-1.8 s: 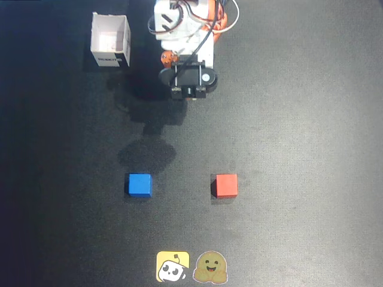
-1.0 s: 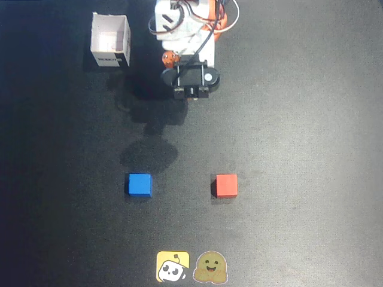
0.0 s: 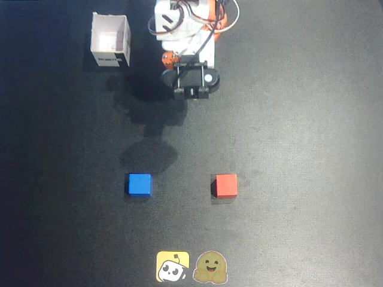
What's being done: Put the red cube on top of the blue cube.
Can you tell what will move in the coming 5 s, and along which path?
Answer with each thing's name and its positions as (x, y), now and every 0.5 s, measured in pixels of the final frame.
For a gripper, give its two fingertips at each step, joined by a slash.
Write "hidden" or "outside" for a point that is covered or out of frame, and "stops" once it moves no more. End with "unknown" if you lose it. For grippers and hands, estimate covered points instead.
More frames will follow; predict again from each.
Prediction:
red cube: (227, 186) (227, 186) (227, 186) (227, 186) (227, 186) (227, 186) (227, 186) (226, 186) (214, 179) (184, 171) (158, 167)
gripper: (192, 96)/(192, 96) (195, 113)/(195, 113) (211, 145)/(211, 145) (230, 170)/(224, 170) (243, 180)/(219, 183) (245, 187)/(214, 189) (241, 184)/(212, 185) (240, 182)/(224, 182) (228, 177)/(212, 176) (196, 170)/(179, 166) (171, 160)/(156, 153)

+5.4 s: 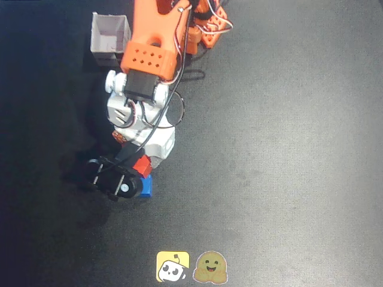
red cube: (139, 164) (138, 171) (137, 179) (139, 182) (139, 183) (137, 183) stops
gripper: (152, 164)/(138, 155) (150, 168)/(135, 160) (148, 181)/(134, 173) (153, 185)/(138, 178) (152, 185)/(138, 178) (149, 186)/(134, 178) (149, 188)/(132, 179) (150, 183)/(132, 174) (153, 183)/(128, 170) (154, 170)/(133, 162) (159, 139)/(159, 139)

